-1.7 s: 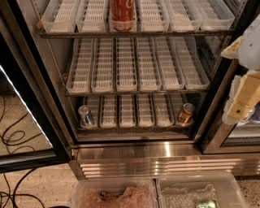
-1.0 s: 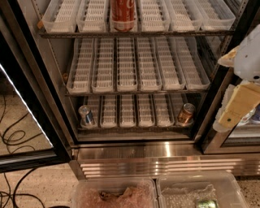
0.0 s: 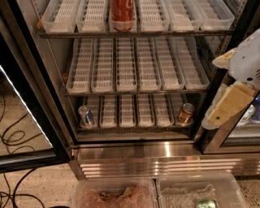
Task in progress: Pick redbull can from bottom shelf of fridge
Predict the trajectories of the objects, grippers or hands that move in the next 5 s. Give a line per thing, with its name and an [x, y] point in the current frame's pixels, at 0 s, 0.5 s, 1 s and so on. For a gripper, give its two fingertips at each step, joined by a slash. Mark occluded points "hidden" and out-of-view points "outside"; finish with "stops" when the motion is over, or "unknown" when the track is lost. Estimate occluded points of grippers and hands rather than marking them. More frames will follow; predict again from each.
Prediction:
robot gripper: [204, 126]/[212, 62] [190, 127]/[201, 70] [184, 129]/[196, 76] [176, 134]/[190, 87] [170, 136]/[185, 94] [169, 143]/[186, 106] [164, 151]/[187, 120] [158, 156]/[189, 130] [153, 153]/[186, 130] [144, 150]/[179, 129] [133, 144]/[167, 125]

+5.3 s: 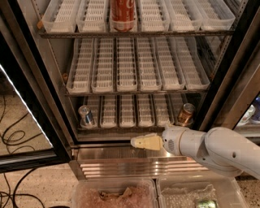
robot gripper: [132, 142]/[166, 125] [142, 127]/[178, 117] [145, 128]/[180, 118] [136, 127]/[172, 119] [133, 126]/[170, 119] [133, 125]/[170, 119] [128, 123]/[167, 118] [132, 121]/[171, 117] [130, 121]/[169, 116] [125, 121]/[164, 116] [117, 121]/[157, 116]

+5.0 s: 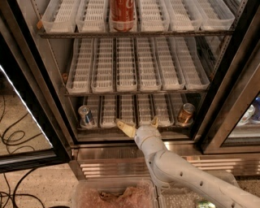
robot gripper: [117, 121]/[157, 116] [112, 124]/[151, 116] [109, 125]/[147, 115] [105, 125]/[143, 114] [98, 124]/[136, 112] [96, 124]/[132, 110] [91, 123]/[127, 108] [86, 124]/[123, 109] [83, 123]/[121, 109] [81, 123]/[120, 109] [81, 121]/[119, 111]

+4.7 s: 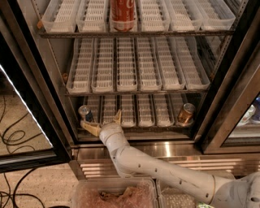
blue and silver Red Bull can: [87, 116] [87, 116] [87, 116] [87, 116] [87, 116] [88, 116] [92, 114] [92, 114] [92, 114] [92, 115] [94, 113]
robot gripper: [81, 122]/[120, 110] [81, 121]/[119, 112] [77, 120]/[116, 112] [73, 119]/[112, 112] [74, 117]/[110, 111] [77, 114]/[107, 110] [83, 112]/[100, 110] [83, 112]/[100, 110] [83, 112]/[100, 110] [83, 112]/[100, 110] [84, 110]/[101, 108]

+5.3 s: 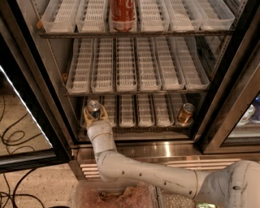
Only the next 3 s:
blue and silver Red Bull can: [95, 111] [95, 111] [95, 113] [97, 117] [101, 122] [106, 127] [109, 131]
robot gripper: [85, 108]/[103, 106] [86, 109]/[103, 107] [85, 110]/[103, 108] [86, 115]/[105, 112] [91, 121]/[110, 119] [96, 125]/[115, 123] [100, 128]/[118, 127]

